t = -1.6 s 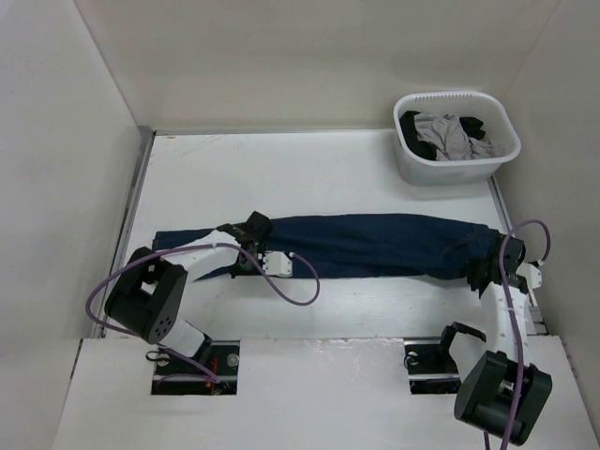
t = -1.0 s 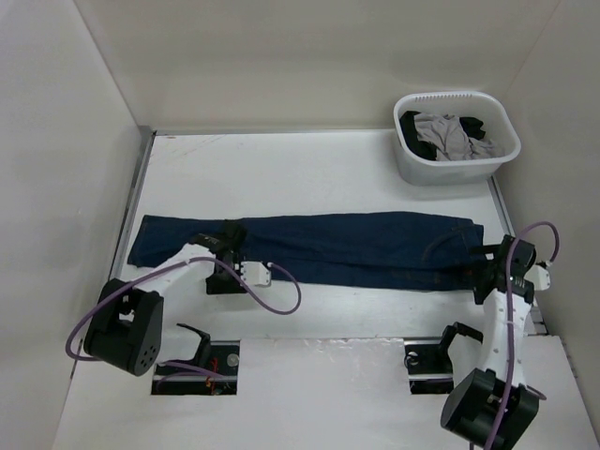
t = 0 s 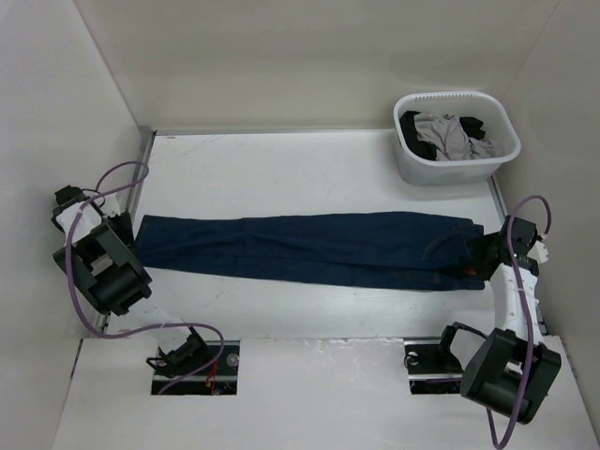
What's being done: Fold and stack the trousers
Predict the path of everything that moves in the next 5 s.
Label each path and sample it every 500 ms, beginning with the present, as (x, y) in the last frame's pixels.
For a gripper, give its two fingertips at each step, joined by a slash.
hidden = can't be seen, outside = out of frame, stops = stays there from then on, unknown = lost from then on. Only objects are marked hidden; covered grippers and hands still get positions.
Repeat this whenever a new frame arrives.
dark blue jeans: (326, 249) (326, 249) (323, 249) (314, 249) (322, 253) (322, 251) (320, 254) (311, 260) (298, 265) (292, 267) (296, 270)
robot's left gripper: (123, 255)/(138, 252) (143, 254)/(146, 253) (134, 248)/(137, 247) (122, 213)/(125, 214) (131, 242)/(135, 243) (123, 240)/(139, 242) (147, 227)/(163, 231) (172, 236)/(185, 241) (170, 238)/(182, 242) (157, 240)/(171, 243) (167, 196)/(184, 204)
robot's right gripper: (470, 246)/(476, 266) (466, 250)/(472, 270) (474, 247)/(474, 247) (480, 250)/(480, 250) (459, 269)/(463, 301) (467, 271)/(467, 271) (446, 191)/(447, 191) (331, 243)/(331, 243) (324, 235)/(325, 235) (276, 286)/(303, 266) (369, 270)/(394, 284)

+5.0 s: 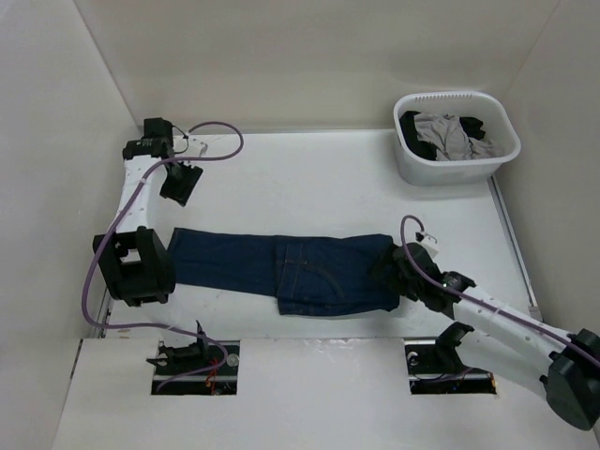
dark blue jeans: (296, 270) (320, 265) (350, 262) (367, 265) (368, 265) (373, 263) (378, 263) (368, 261) (326, 252) (315, 249) (323, 245)
robot's left gripper: (168, 196)/(184, 204) (170, 225)/(185, 231) (201, 228)/(214, 234) (210, 228)/(222, 234) (202, 233)/(215, 239) (210, 235)/(223, 241) (226, 234)/(238, 242) (280, 253)/(288, 263) (232, 233)/(244, 239) (220, 223)/(233, 229) (220, 223)/(233, 229)
robot's right gripper: (369, 270)/(394, 284) (388, 267)/(388, 267) (409, 212)/(437, 224) (454, 224)/(481, 244) (448, 246)/(456, 251) (462, 230)/(463, 231) (452, 232)/(481, 249) (423, 235)/(452, 251) (420, 234)/(445, 252) (395, 230)/(420, 243) (405, 237)/(405, 237)

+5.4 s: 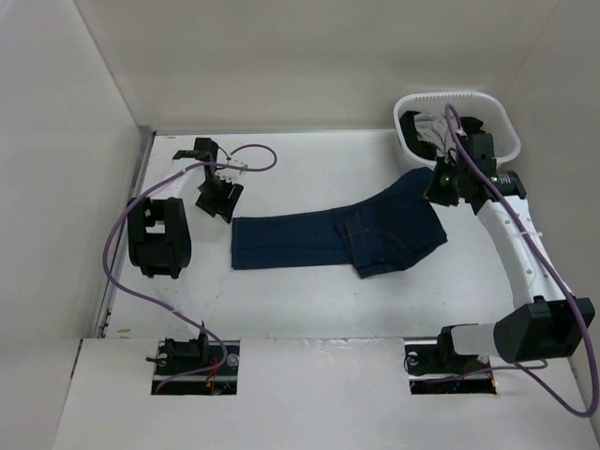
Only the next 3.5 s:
dark blue jeans: (351, 233) (320, 231) (298, 241) (292, 241) (291, 240) (302, 246) (313, 247) (317, 247)
robot's left gripper: (217, 216)/(231, 222) (226, 225)/(239, 230) (222, 224)/(235, 227) (212, 220)/(226, 222) (225, 219)/(238, 223) (231, 240)/(244, 243) (228, 233)/(241, 236) (117, 204)/(143, 197)
robot's right gripper: (418, 196)/(418, 196) (326, 176)/(326, 176) (260, 215)/(260, 215) (234, 231)/(260, 224) (334, 241)/(360, 248) (351, 258)/(351, 258) (371, 244)/(393, 256) (458, 190)/(493, 205)

